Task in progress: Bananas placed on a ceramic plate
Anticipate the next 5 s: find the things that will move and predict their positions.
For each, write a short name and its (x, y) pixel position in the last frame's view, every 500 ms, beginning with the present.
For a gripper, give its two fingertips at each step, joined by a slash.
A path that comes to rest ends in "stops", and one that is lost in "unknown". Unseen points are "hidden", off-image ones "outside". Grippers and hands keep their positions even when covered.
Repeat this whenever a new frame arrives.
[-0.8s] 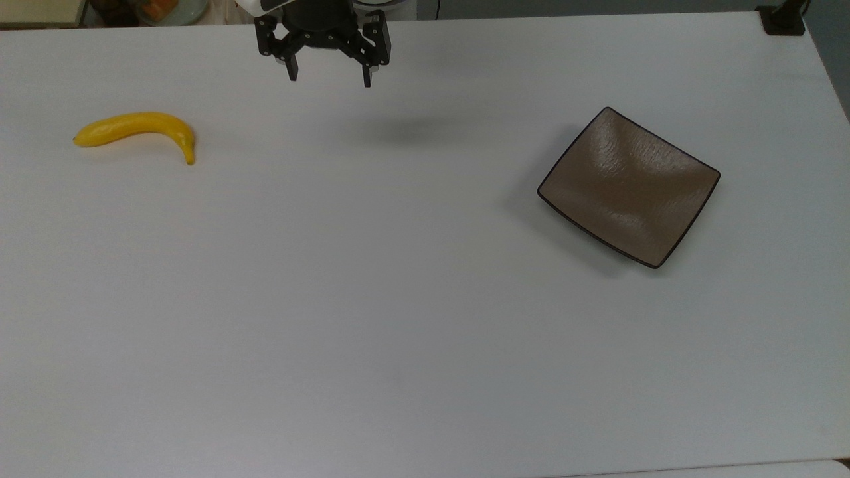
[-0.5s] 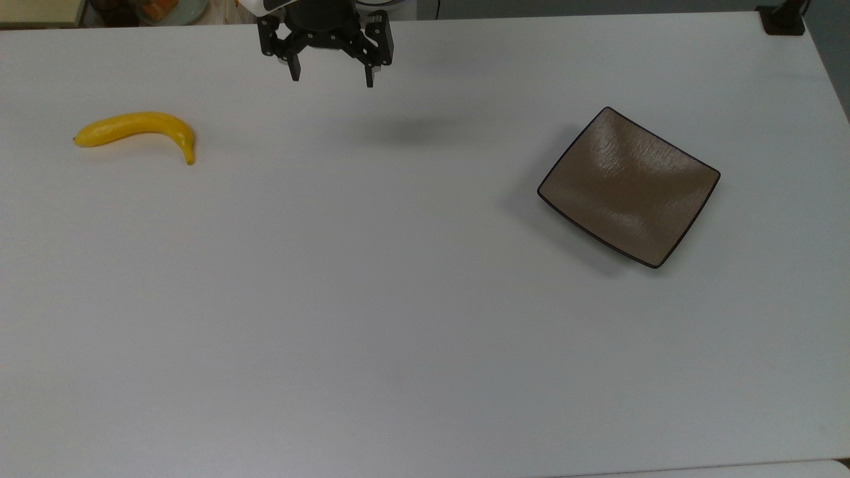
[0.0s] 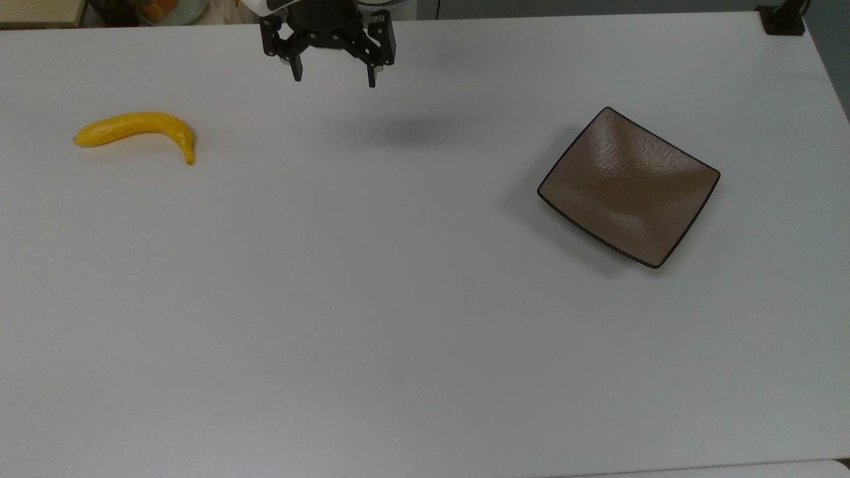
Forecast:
gripper: (302, 77)/(370, 82) (302, 77)/(369, 83) (275, 76)/(340, 88) (195, 70)/(251, 96) (142, 58)/(182, 94) (119, 73)/(149, 112) (114, 77)/(140, 117) (119, 92)/(144, 132) (129, 115)/(143, 137) (131, 122)/(141, 137) (127, 134)/(138, 148)

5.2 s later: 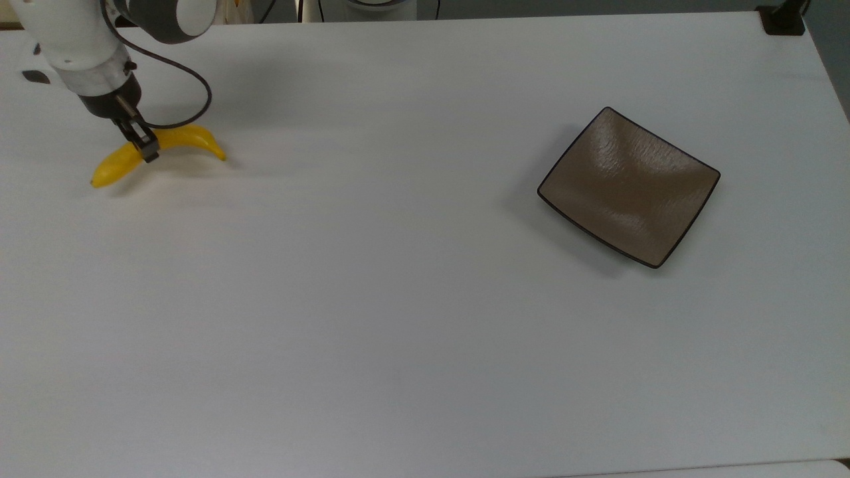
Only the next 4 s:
yellow banana: (154, 149) (225, 171) (320, 165) (428, 159) (534, 178) (602, 187) (610, 175) (616, 191) (615, 199)
gripper: (141, 145)/(152, 159) (207, 172)/(221, 184) (285, 174)/(303, 184) (407, 166)/(429, 172) (510, 171)/(536, 174) (572, 175)/(594, 175) (589, 157)/(644, 154) (576, 148)/(644, 143) (476, 107)/(540, 95)

